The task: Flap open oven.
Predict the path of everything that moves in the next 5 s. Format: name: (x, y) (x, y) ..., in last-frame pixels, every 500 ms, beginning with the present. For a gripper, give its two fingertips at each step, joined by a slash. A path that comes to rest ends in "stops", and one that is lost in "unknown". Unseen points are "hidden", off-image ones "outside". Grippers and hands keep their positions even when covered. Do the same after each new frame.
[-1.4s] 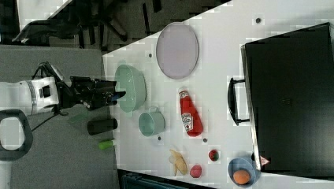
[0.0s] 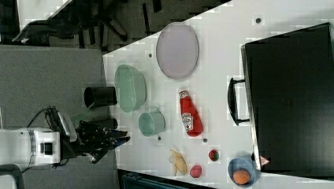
oven door with black handle: (247, 101) (247, 101) (247, 101) (247, 101) (247, 101) (247, 101) (247, 101) (244, 101) (238, 100) (235, 99) (236, 99)
black robot gripper: (130, 138)/(127, 133) (158, 129)/(155, 125) (186, 120)/(183, 117) (212, 112)/(210, 109) (224, 110)/(222, 108) (236, 108)/(234, 107) (247, 107)/(245, 105) (239, 104)/(238, 103) (228, 102)/(227, 100) (224, 103)/(223, 102) (224, 103)/(223, 102)

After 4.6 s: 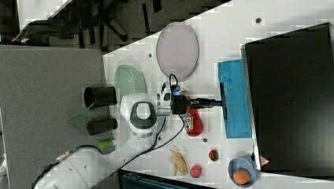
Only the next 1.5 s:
black robot gripper: (225, 104)/(224, 103) (224, 103)/(223, 102) (223, 102)/(222, 101) (187, 92)/(185, 90)

